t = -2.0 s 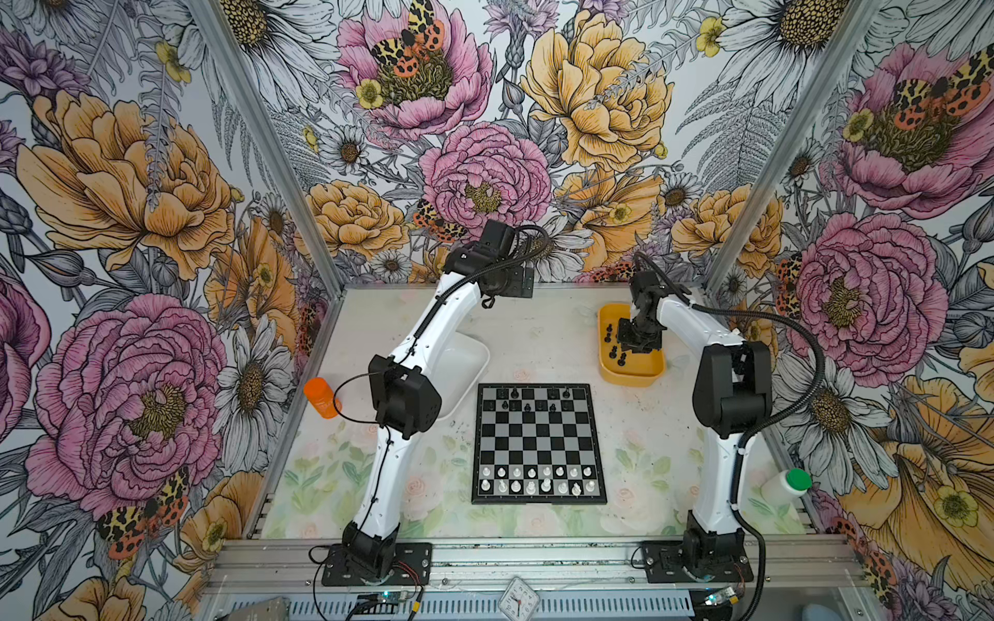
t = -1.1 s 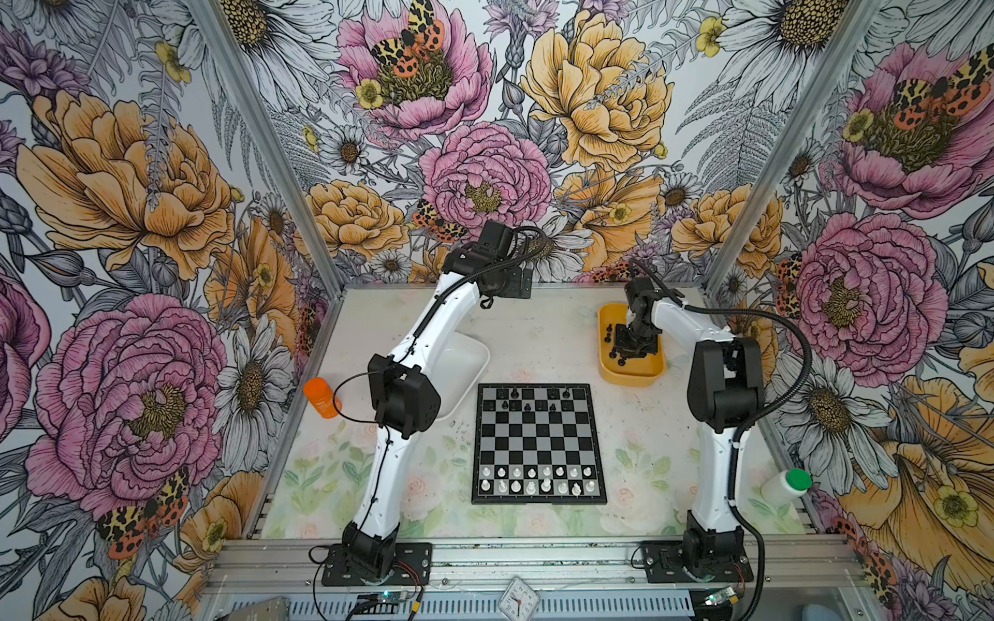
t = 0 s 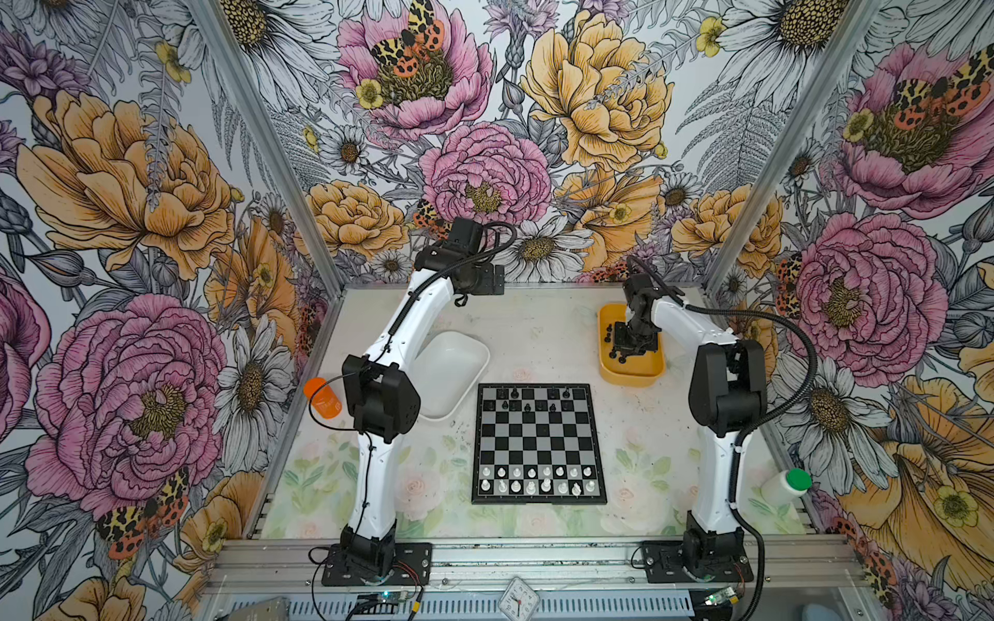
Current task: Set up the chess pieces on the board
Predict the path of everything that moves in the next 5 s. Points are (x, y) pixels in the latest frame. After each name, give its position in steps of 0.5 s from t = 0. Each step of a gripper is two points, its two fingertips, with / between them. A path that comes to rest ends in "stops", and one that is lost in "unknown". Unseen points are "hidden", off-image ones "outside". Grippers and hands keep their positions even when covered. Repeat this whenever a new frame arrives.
tall black chess piece: (623, 356) (603, 341) (573, 341) (550, 355) (544, 374) (541, 386) stops
robot's left gripper: (463, 285)/(500, 284) (418, 285)/(456, 278) (405, 316)/(445, 307) (414, 349)/(453, 340) (440, 347)/(474, 343) (441, 348)/(475, 344) (440, 346)/(474, 344) (438, 344)/(472, 342) (438, 345)/(472, 343) (433, 337)/(468, 335) (490, 303)/(523, 306)
robot's right gripper: (623, 353)/(628, 353) (611, 334)/(615, 334) (572, 338)/(577, 337) (549, 348)/(554, 348) (543, 370)/(548, 369) (541, 381)/(546, 380) (540, 385)/(545, 384) (541, 388)/(547, 386) (540, 388)/(548, 386) (527, 359)/(541, 356) (606, 323)/(620, 324)

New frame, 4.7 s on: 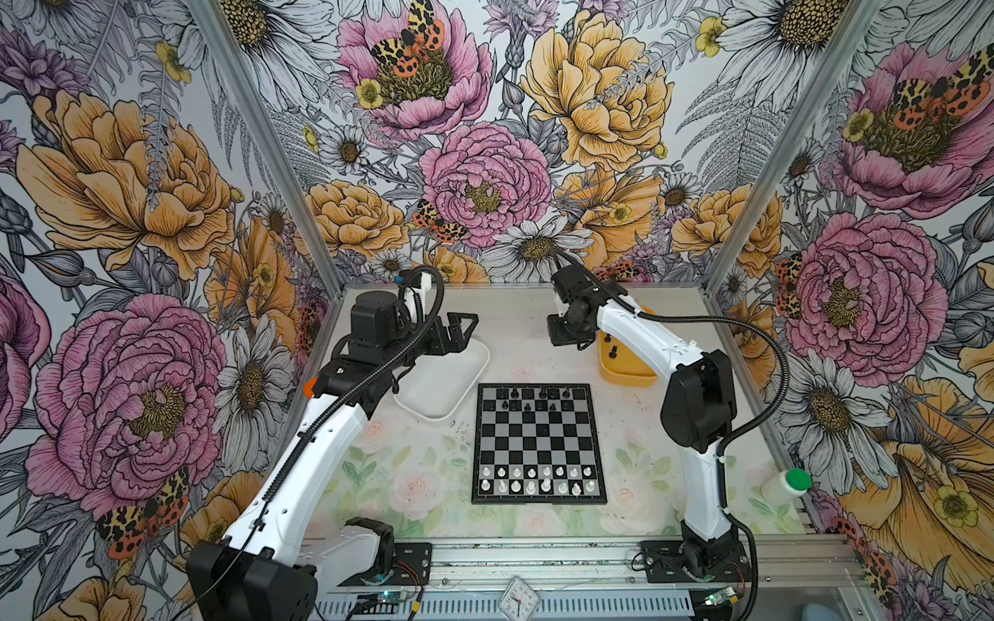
tall black chess piece: (613, 351) (613, 351) (613, 351) (613, 351) (613, 351) (614, 350) (614, 348) (615, 346) (609, 341) (579, 323) (537, 349)
robot's left gripper: (443, 320)/(478, 319) (523, 292)/(555, 297) (541, 293)/(571, 298) (535, 289)/(565, 293) (530, 288)/(560, 292) (526, 288)/(556, 291) (522, 286)/(552, 288) (518, 287)/(548, 289) (492, 295)/(523, 296) (469, 312)/(501, 313) (444, 330)/(478, 332)
robot's right gripper: (555, 339)/(569, 337) (617, 323)/(631, 324) (614, 340)/(625, 341) (612, 347)/(621, 347) (612, 350)/(621, 351) (612, 345)/(620, 346) (612, 346)/(618, 346) (613, 346)/(618, 346) (614, 334)/(618, 334) (577, 317)/(582, 317) (536, 341)/(540, 341)

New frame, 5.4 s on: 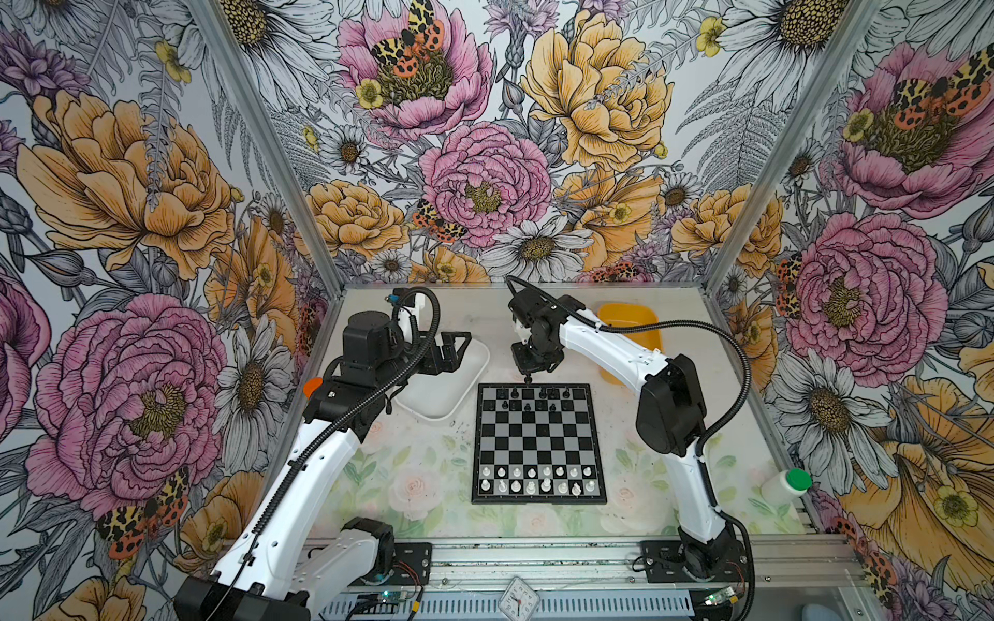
robot's left gripper: (434, 335)/(469, 337) (434, 338)/(470, 339) (435, 336)/(470, 337) (435, 335)/(471, 335) (435, 335)/(471, 336) (435, 335)/(470, 336) (434, 335)/(470, 335) (436, 310)/(473, 311) (528, 278)/(562, 281) (564, 293)/(594, 296) (553, 294)/(583, 295)
robot's right gripper: (526, 370)/(530, 369) (527, 378)/(531, 377) (524, 375)/(528, 374) (527, 383)/(531, 382) (525, 383)/(529, 382) (524, 383)/(530, 382) (521, 382)/(531, 380) (532, 318)/(548, 316) (619, 291)/(631, 293) (620, 313)/(631, 316) (620, 321)/(629, 323)

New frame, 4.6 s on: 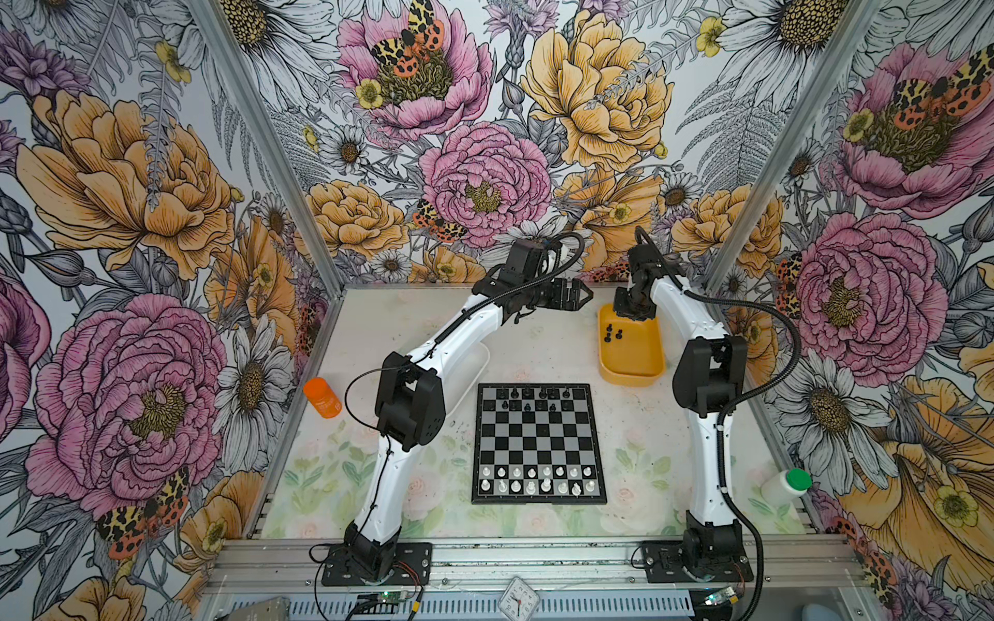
robot's left gripper: (562, 293)/(592, 295) (551, 295)/(581, 296) (546, 298)/(577, 298) (546, 298)/(576, 298) (543, 297)/(573, 297) (539, 296)/(570, 295) (539, 297)/(569, 297) (535, 297)/(565, 296) (530, 299)/(560, 298) (520, 299)/(550, 298) (498, 301)/(529, 301)
robot's right gripper: (621, 313)/(631, 316) (620, 323)/(629, 325) (619, 326)/(629, 328) (617, 335)/(626, 337) (617, 335)/(626, 336) (618, 331)/(625, 333) (619, 329)/(624, 330) (619, 329)/(624, 330) (619, 329)/(623, 329) (622, 332)/(625, 332) (618, 324)/(621, 325)

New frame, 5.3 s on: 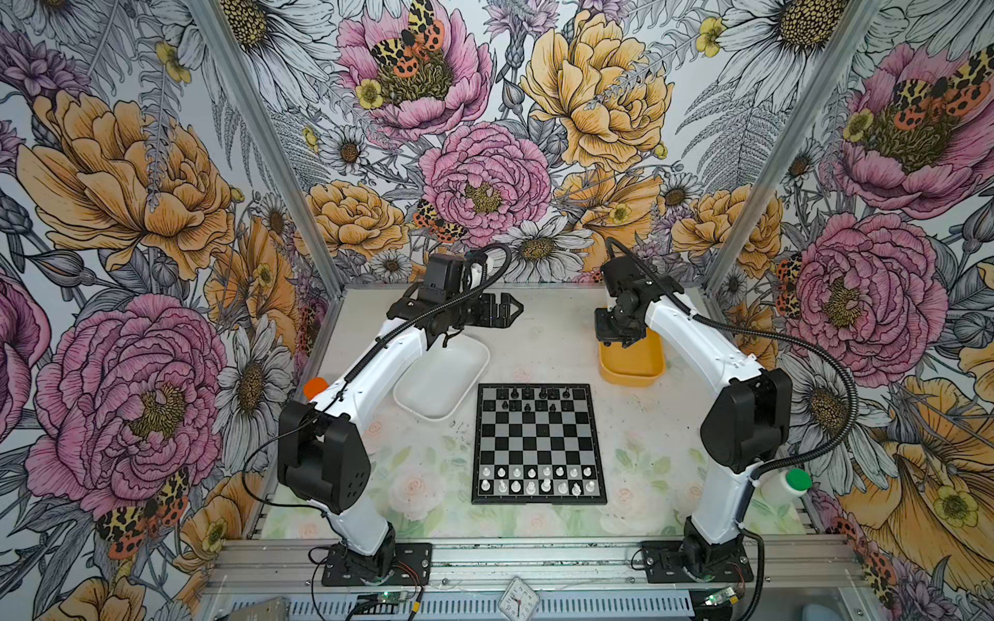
short black chess piece: (607, 342) (598, 373) (592, 383) (584, 387) stops
robot's left gripper: (490, 307)/(522, 309) (484, 327)/(521, 331) (468, 339)/(507, 342) (459, 336)/(498, 336) (456, 335)/(494, 335) (456, 335)/(494, 335) (456, 334)/(494, 335) (467, 307)/(505, 308) (513, 289)/(549, 292) stops
robot's right gripper: (608, 335)/(612, 335) (599, 366)/(603, 366) (591, 376)/(595, 375) (584, 380)/(588, 379) (579, 385)/(582, 385) (577, 387)/(582, 387) (574, 386)/(585, 385) (591, 329)/(604, 330) (612, 327)/(622, 329) stops

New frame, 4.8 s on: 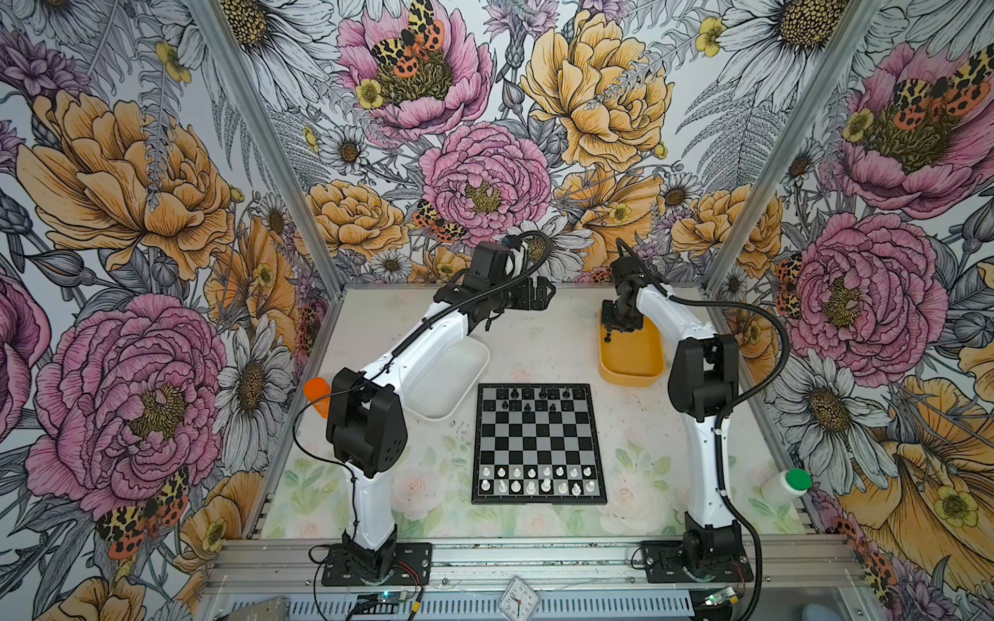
short black chess piece: (607, 337) (607, 337) (607, 337) (607, 337) (607, 337) (610, 334) (600, 329) (563, 337) (527, 360) (507, 376) (495, 382)
robot's left gripper: (520, 289)/(554, 290) (516, 288)/(550, 289) (511, 286)/(544, 286) (508, 286)/(541, 285) (507, 286)/(540, 285) (502, 292)/(535, 290) (465, 298)/(500, 295) (422, 336)/(460, 332) (402, 381)/(441, 373) (394, 403)/(433, 393) (396, 402)/(435, 392)
robot's right gripper: (609, 326)/(619, 328) (607, 335)/(616, 336) (606, 334)/(614, 335) (606, 333)/(613, 335) (607, 334)/(612, 335) (610, 336)/(613, 336) (605, 321)/(609, 321) (563, 330)/(567, 330) (526, 353)/(530, 352) (507, 371)/(511, 369) (494, 372)/(498, 370)

